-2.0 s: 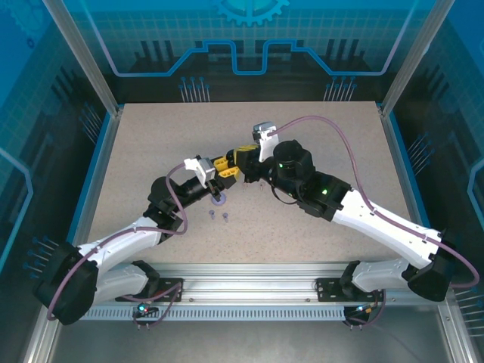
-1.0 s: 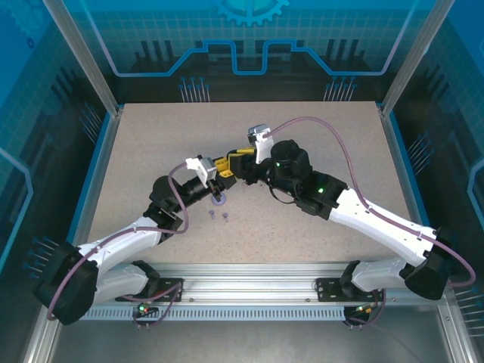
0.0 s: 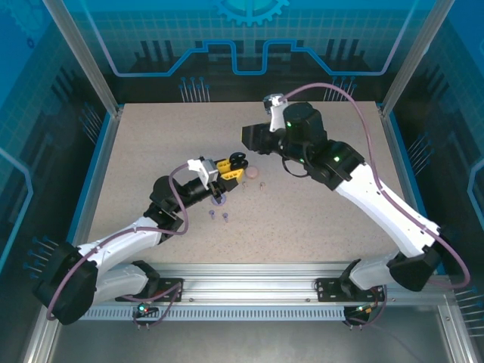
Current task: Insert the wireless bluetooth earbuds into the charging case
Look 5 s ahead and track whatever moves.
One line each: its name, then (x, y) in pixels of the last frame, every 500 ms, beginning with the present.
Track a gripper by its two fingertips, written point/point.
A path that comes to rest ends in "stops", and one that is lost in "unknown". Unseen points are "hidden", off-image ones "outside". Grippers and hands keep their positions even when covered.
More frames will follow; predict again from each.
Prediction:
black charging case: (238, 161) (242, 163) (247, 171) (242, 170) (233, 161) (221, 154) (219, 165) (216, 170) stops
robot's left gripper: (239, 164)/(242, 170) (243, 166)/(246, 172) (246, 171)/(249, 177) (242, 169)/(245, 173) (235, 165)/(238, 167) (220, 158)/(223, 157) (218, 169)/(221, 167) (217, 175)/(220, 173) (210, 173)/(215, 170) (199, 168)/(208, 163) (186, 141)/(195, 136)
robot's right gripper: (244, 131)/(254, 129) (237, 141)/(240, 140) (249, 160)/(251, 160) (280, 168)/(289, 168) (278, 190)/(293, 191) (278, 194)/(294, 196) (276, 195)/(293, 197) (276, 194)/(293, 196) (274, 190)/(293, 193) (263, 190)/(284, 191) (228, 192)/(249, 186)

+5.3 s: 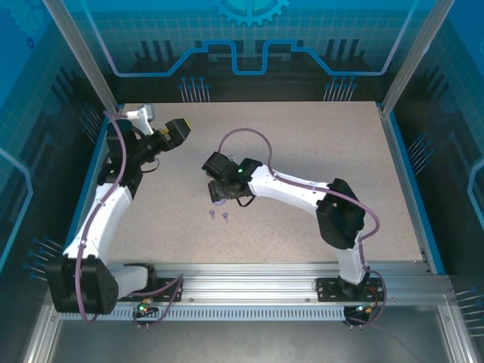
robot's left gripper: (173, 130)/(189, 123) (151, 131)/(168, 119) (152, 137)/(169, 124) (152, 137)/(171, 126) (153, 137)/(172, 127) (154, 137)/(173, 127) (154, 137)/(173, 127) (158, 135)/(176, 125) (167, 140)/(182, 131) (186, 141)/(201, 138) (216, 158)/(228, 160)
robot's right gripper: (218, 193)/(239, 188) (218, 193)/(238, 198) (207, 190)/(228, 192) (204, 194)/(221, 183) (210, 199)/(225, 187) (212, 204)/(226, 193) (212, 204)/(224, 195) (217, 202)/(226, 195) (219, 192)/(230, 186) (242, 164)/(254, 164) (256, 155)/(266, 162)

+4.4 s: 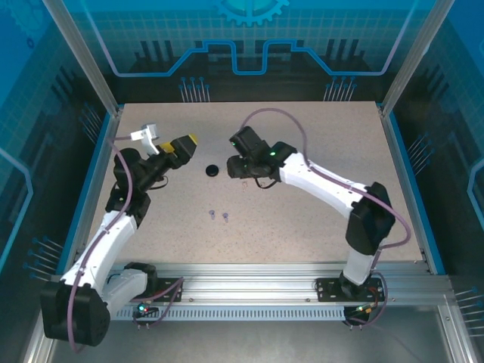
purple charging case: hidden hidden hidden (255, 169) hidden hidden hidden hidden (251, 150) (248, 154) (248, 156)
robot's left gripper: (179, 141)/(194, 136) (212, 155)/(225, 156) (230, 162)/(240, 167) (243, 163)/(251, 169) (246, 161)/(252, 166) (249, 159)/(252, 162) (250, 158)/(252, 160) (249, 156)/(251, 158) (253, 152)/(255, 155) (248, 155)/(249, 158) (248, 158)/(249, 161)
robot's right gripper: (234, 169)/(246, 167) (253, 156)/(264, 162) (259, 153)/(267, 162) (254, 151)/(262, 160) (248, 153)/(256, 162) (246, 152)/(254, 161) (244, 148)/(255, 162) (270, 130)/(286, 146) (278, 141)/(301, 142) (262, 159)/(280, 149) (253, 158)/(269, 149)

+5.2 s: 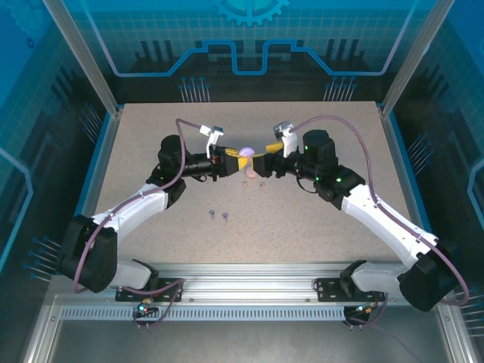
robot's left gripper: (247, 158)/(248, 160) (248, 160)/(249, 163) (248, 159)/(249, 162) (248, 159)/(249, 162) (248, 158)/(248, 161) (248, 159)/(248, 161) (248, 160)/(248, 162) (248, 159)/(248, 161) (248, 159)/(249, 162) (247, 154)/(250, 163) (242, 147)/(248, 160)
robot's right gripper: (252, 157)/(267, 149) (268, 147)/(283, 144) (265, 151)/(278, 147) (257, 158)/(265, 154) (254, 157)/(262, 154) (255, 157)/(262, 153) (259, 155)/(265, 151) (255, 157)/(260, 154) (254, 155)/(257, 154) (256, 151)/(256, 151) (265, 145)/(265, 145)

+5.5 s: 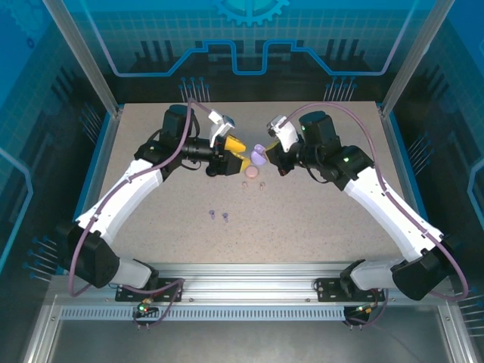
purple charging case: (259, 155) (254, 156) (250, 157) (249, 156) (249, 155) (236, 147) (203, 134) (172, 128) (166, 126) stops
robot's left gripper: (245, 149)/(249, 162) (246, 156)/(250, 167) (248, 155)/(251, 163) (249, 158)/(251, 164) (251, 161)/(252, 164) (235, 148)/(236, 151) (205, 137)/(208, 138) (175, 131)/(178, 131) (168, 129)/(172, 128) stops
robot's right gripper: (267, 152)/(267, 152) (261, 152)/(261, 152) (258, 153)/(258, 153) (258, 153)/(258, 153) (258, 153)/(258, 153) (262, 158)/(273, 149) (222, 204)/(236, 197) (206, 202)/(219, 199) (207, 208)/(218, 205) (208, 212)/(217, 209) (208, 212)/(216, 210)

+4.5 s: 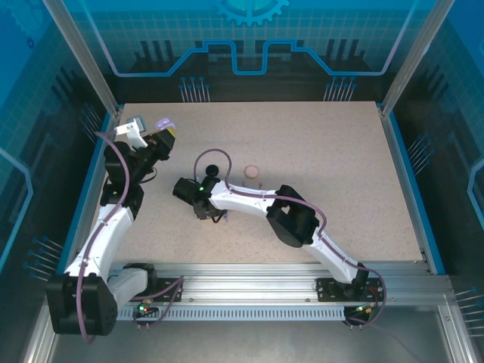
purple charging case: (166, 126) (165, 125) (165, 125) (166, 125) (166, 124) (183, 129) (218, 140) (228, 144) (230, 146) stops
robot's left gripper: (168, 130)/(171, 129) (167, 129)/(171, 128) (167, 128)/(171, 127) (168, 128)/(171, 127) (169, 127)/(172, 126) (186, 132)/(189, 133) (220, 143)/(223, 147) (229, 147)/(232, 151) (232, 150)/(235, 155) stops
robot's right gripper: (208, 212)/(217, 209) (209, 212)/(216, 210) (209, 212)/(215, 211) (210, 212)/(215, 211) (211, 200)/(216, 199) (238, 153)/(243, 152) (259, 128)/(264, 127) (248, 133)/(252, 131) (226, 144)/(230, 141) stops

